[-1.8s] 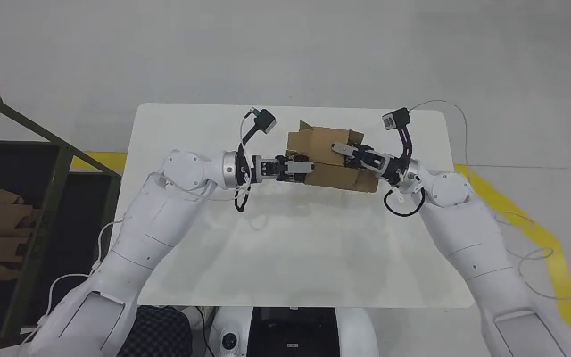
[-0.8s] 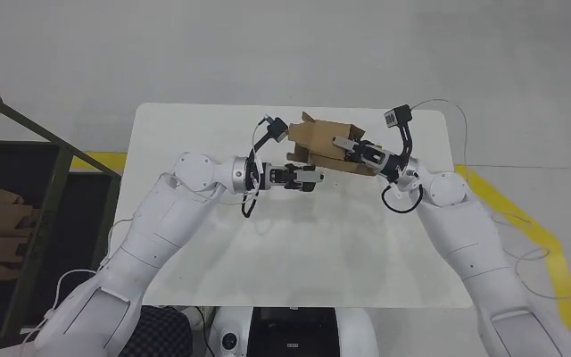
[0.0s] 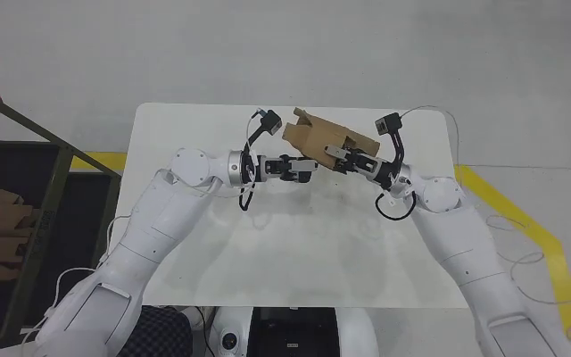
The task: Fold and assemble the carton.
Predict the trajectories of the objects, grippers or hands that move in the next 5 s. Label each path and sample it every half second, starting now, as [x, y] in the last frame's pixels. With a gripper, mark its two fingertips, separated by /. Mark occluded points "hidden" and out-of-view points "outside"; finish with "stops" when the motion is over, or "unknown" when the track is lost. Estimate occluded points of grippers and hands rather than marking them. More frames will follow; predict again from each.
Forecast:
brown cardboard carton: [327, 142] [327, 145] [334, 148] [332, 152] [328, 154] [325, 155] [324, 157] [323, 158] [321, 161] [319, 162] [328, 152]
robot's left gripper: [311, 170]/[316, 165] [308, 168]/[313, 163] [284, 146]/[279, 139] [285, 153]/[284, 144] [295, 156]/[290, 146] [295, 155]/[287, 144] [295, 154]/[287, 144] [293, 151]/[285, 139] [300, 156]/[294, 146] [302, 155]/[295, 144] [295, 152]/[286, 140]
robot's right gripper: [325, 148]/[325, 148] [329, 144]/[329, 144] [338, 143]/[338, 143] [338, 148]/[338, 148] [329, 152]/[329, 152] [328, 155]/[328, 155] [327, 158]/[327, 158] [326, 159]/[326, 158] [323, 160]/[322, 160] [319, 163]/[319, 163] [328, 155]/[328, 155]

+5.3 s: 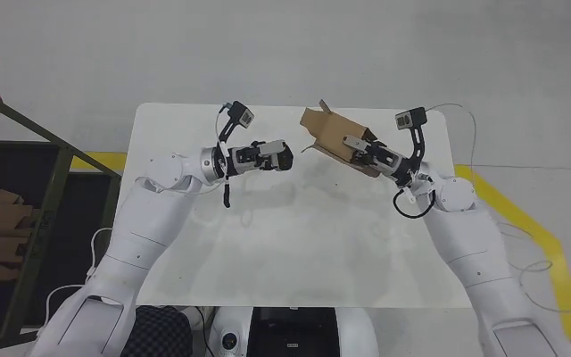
brown cardboard carton: [341, 140] [331, 148] [322, 156] [311, 165] [315, 163] [312, 166] [309, 169] [307, 170] [308, 168] [316, 164] [320, 162]
robot's left gripper: [292, 156]/[283, 144] [302, 161]/[292, 150] [293, 153]/[281, 140] [295, 155]/[284, 142] [281, 139]/[268, 126] [277, 133]/[265, 118] [284, 142]/[272, 126] [287, 151]/[274, 134] [289, 151]/[278, 136] [281, 146]/[286, 143] [276, 148]/[292, 147]
robot's right gripper: [344, 138]/[344, 138] [335, 138]/[335, 138] [323, 155]/[322, 155] [312, 165]/[312, 165] [317, 162]/[317, 162] [305, 188]/[305, 188] [306, 179]/[306, 179] [309, 169]/[309, 169] [309, 168]/[309, 168] [318, 163]/[318, 163] [323, 161]/[323, 161]

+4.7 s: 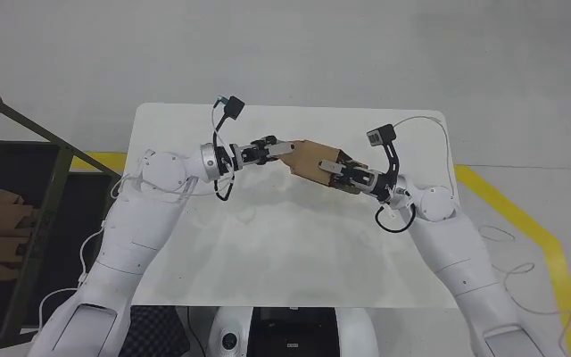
brown cardboard carton: [318, 163] [322, 161] [323, 162] [324, 164] [325, 164] [327, 164] [342, 161] [346, 161] [348, 162] [344, 168] [335, 170]
robot's left gripper: [279, 146]/[292, 147] [276, 149]/[292, 147] [278, 150]/[294, 148] [280, 154]/[297, 153] [287, 159]/[304, 160] [279, 150]/[296, 149] [279, 140]/[297, 172] [274, 116]/[297, 167] [273, 114]/[297, 165] [274, 127]/[287, 182] [288, 141]/[297, 202]
robot's right gripper: [319, 163]/[319, 163] [325, 160]/[324, 160] [323, 163]/[323, 163] [325, 163]/[325, 163] [322, 164]/[322, 164] [326, 163]/[326, 163] [344, 154]/[344, 154] [347, 154]/[347, 154] [347, 154]/[347, 154] [342, 161]/[342, 161] [335, 167]/[335, 167]

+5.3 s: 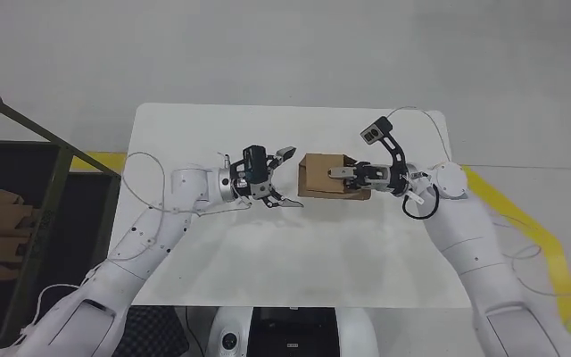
robot's left gripper: [295, 148]/[303, 208] [300, 152]/[307, 211] [305, 160]/[309, 205] [304, 162]/[309, 202] [300, 157]/[307, 194] [304, 163]/[309, 200] [310, 165]/[313, 203] [308, 162]/[313, 207] [304, 149]/[309, 213] [281, 124]/[295, 190] [275, 106]/[297, 165]
robot's right gripper: [328, 173]/[328, 173] [321, 177]/[321, 177] [320, 176]/[320, 176] [324, 172]/[320, 175] [343, 157]/[336, 162] [330, 166]/[330, 166] [315, 177]/[315, 177] [307, 180]/[307, 180] [305, 176]/[305, 176] [322, 159]/[321, 159] [313, 170]/[312, 170]

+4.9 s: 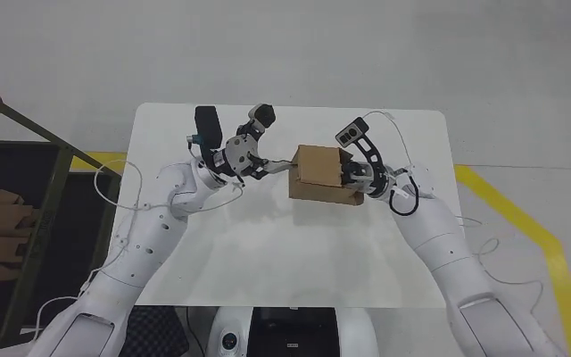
brown cardboard carton: [323, 174] [321, 173] [319, 176] [316, 178] [317, 181] [314, 182] [311, 180] [311, 177] [311, 176] [311, 174] [316, 169]
robot's left gripper: [271, 107]/[293, 167] [285, 107]/[305, 163] [284, 110]/[305, 164] [280, 107]/[301, 163] [290, 111]/[309, 166] [289, 109]/[308, 165] [287, 107]/[307, 163] [270, 102]/[292, 154] [280, 103]/[301, 155] [278, 101]/[299, 152] [269, 104]/[294, 151]
robot's right gripper: [314, 170]/[314, 170] [307, 172]/[307, 172] [304, 172]/[303, 172] [303, 173]/[303, 173] [296, 177]/[295, 177] [293, 178]/[293, 179] [288, 181]/[288, 181] [299, 168]/[299, 168] [293, 171]/[293, 171] [298, 163]/[298, 163] [304, 162]/[303, 162]

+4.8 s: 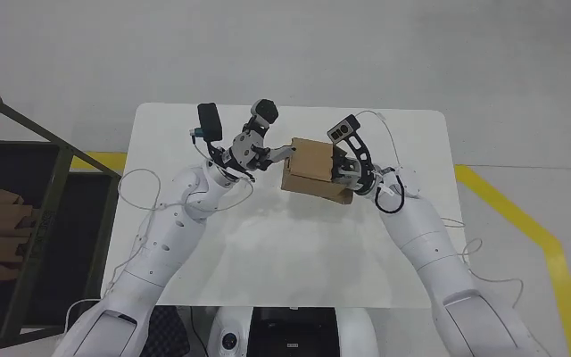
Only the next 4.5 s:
brown cardboard carton: [315, 170] [319, 168] [316, 170] [314, 172] [322, 168] [333, 165] [326, 173] [321, 177] stops
robot's left gripper: [272, 102]/[294, 151] [265, 107]/[291, 153] [271, 108]/[295, 156] [273, 110]/[297, 156] [259, 105]/[284, 151] [293, 143]/[303, 207] [297, 147]/[305, 207] [303, 152]/[309, 211] [303, 154]/[310, 205] [302, 156]/[309, 201]
robot's right gripper: [303, 161]/[303, 162] [307, 160]/[307, 160] [297, 167]/[297, 167] [288, 173]/[288, 174] [299, 164]/[299, 165] [307, 163]/[307, 164] [298, 178]/[298, 178] [291, 183]/[291, 183] stops

